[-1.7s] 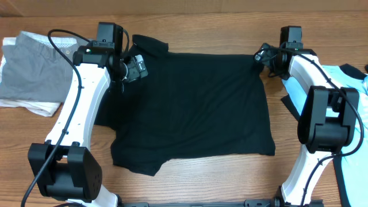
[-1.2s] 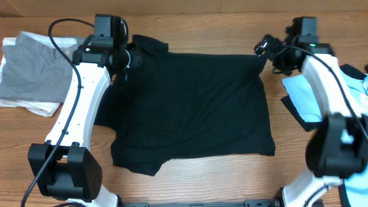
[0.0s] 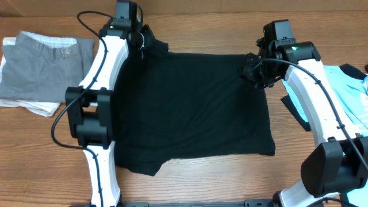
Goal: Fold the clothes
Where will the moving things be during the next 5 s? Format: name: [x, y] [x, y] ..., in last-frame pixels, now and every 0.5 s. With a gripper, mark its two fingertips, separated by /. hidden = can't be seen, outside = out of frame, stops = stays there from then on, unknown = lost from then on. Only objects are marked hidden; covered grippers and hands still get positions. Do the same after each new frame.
robot's left gripper: [150, 44]/[150, 44] [144, 54]/[144, 54] [144, 54]/[144, 54] [142, 51]/[142, 51] [143, 45]/[143, 45] [131, 44]/[131, 44] [124, 45]/[127, 43] [122, 50]/[130, 45] [103, 40]/[126, 27] [122, 76]/[125, 75] [150, 106]/[150, 106]
robot's right gripper: [240, 76]/[244, 78] [242, 89]/[246, 91] [220, 99]/[225, 100] [217, 109]/[222, 110] [220, 125]/[225, 127] [225, 141]/[229, 143] [228, 143]/[229, 144] [236, 145]/[236, 145] [228, 107]/[248, 119] [272, 49]/[274, 51] [253, 58]/[253, 58]

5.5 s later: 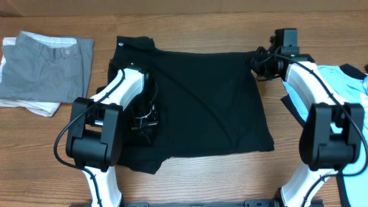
robot's left gripper: [149, 141]/[150, 141] [149, 153]/[149, 153] [150, 157]/[151, 157] [151, 161]/[151, 161] [139, 163]/[140, 163] [138, 162]/[139, 162] [129, 142]/[141, 138] [123, 125]/[151, 115] [101, 124]/[133, 112] [114, 158]/[141, 145] [111, 172]/[134, 156]
robot's right gripper: [249, 64]/[249, 64] [246, 68]/[246, 68] [244, 71]/[244, 71] [246, 73]/[246, 73] [250, 73]/[250, 73] [253, 74]/[254, 74] [257, 52]/[275, 68] [270, 54]/[294, 73] [273, 90]/[300, 109] [266, 110]/[291, 128] [260, 115]/[285, 133]

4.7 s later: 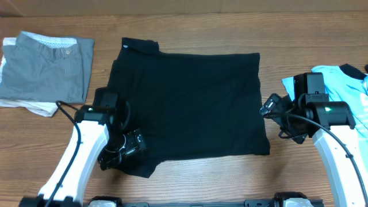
black t-shirt: [180, 106] [180, 106] [180, 106] [180, 106] [180, 106] [180, 108] [181, 109] [181, 102] [181, 97] stops
robot's left gripper: [115, 167]/[141, 152] [109, 172]/[130, 157] [112, 182]/[133, 167] [112, 182]/[133, 167] [113, 182]/[133, 167] [125, 175]/[125, 175] [124, 169]/[124, 169] [121, 151]/[121, 151] [119, 123]/[119, 122] [122, 109]/[123, 108] [120, 104]/[121, 103]
robot's right gripper: [262, 111]/[286, 129] [261, 115]/[285, 134] [261, 116]/[284, 135] [255, 133]/[275, 153] [253, 145]/[266, 162] [261, 155]/[261, 155] [265, 158]/[265, 158] [265, 137]/[265, 138] [262, 119]/[263, 120] [260, 106]/[261, 108] [258, 102]/[262, 109]

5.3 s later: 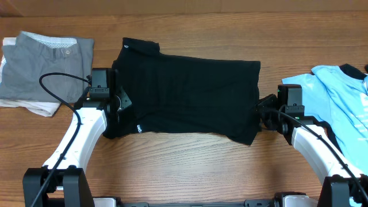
robot's left gripper: [112, 104]/[123, 97] [106, 111]/[129, 97] [106, 111]/[129, 97] [106, 111]/[129, 97] [106, 111]/[129, 97] [106, 111]/[129, 97] [106, 108]/[128, 94] [103, 108]/[127, 94] [111, 107]/[133, 96] [133, 119]/[152, 106] [138, 114]/[150, 106]
robot's right gripper: [257, 103]/[262, 111] [255, 106]/[263, 116] [253, 107]/[260, 115] [251, 106]/[259, 114] [254, 113]/[254, 113] [262, 100]/[262, 100] [262, 91]/[262, 91] [251, 94]/[266, 106] [249, 84]/[266, 97] [243, 83]/[262, 96] [244, 83]/[263, 96]

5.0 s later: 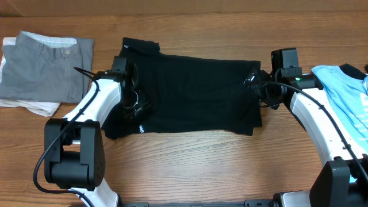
black t-shirt: [179, 94] [179, 94] [179, 94] [179, 94] [179, 94] [177, 96] [179, 103] [180, 105] stops
robot's left gripper: [138, 114]/[150, 106] [138, 100]/[148, 93] [136, 95]/[142, 92] [131, 111]/[132, 110] [137, 123]/[137, 123] [130, 129]/[130, 129] [118, 138]/[118, 138] [127, 137]/[127, 137] [113, 84]/[142, 76] [102, 40]/[127, 32] [119, 47]/[140, 40]
robot's right gripper: [244, 83]/[263, 96] [244, 83]/[263, 96] [246, 91]/[263, 101] [252, 108]/[253, 109] [247, 116]/[247, 116] [248, 120]/[248, 120] [254, 129]/[254, 129] [270, 131]/[270, 132] [264, 79]/[288, 96] [262, 54]/[288, 68] [260, 61]/[286, 73]

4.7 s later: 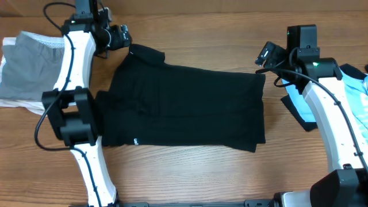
robot's left gripper: [110, 48]/[132, 40] [123, 50]/[142, 44] [124, 47]/[141, 43] [131, 48]/[133, 47] [132, 47]/[132, 47] [132, 48]/[132, 48] [132, 48]/[132, 48] [132, 48]/[132, 48] [134, 46]/[134, 46] [127, 54]/[127, 54] [120, 69]/[120, 69]
robot's right gripper: [261, 57]/[287, 70] [258, 67]/[284, 79] [255, 74]/[281, 85] [255, 73]/[281, 84] [266, 61]/[289, 72] [255, 70]/[272, 77] [252, 73]/[267, 80] [257, 75]/[262, 78] [263, 77]/[263, 77] [263, 80]/[263, 80] [269, 81]/[269, 81]

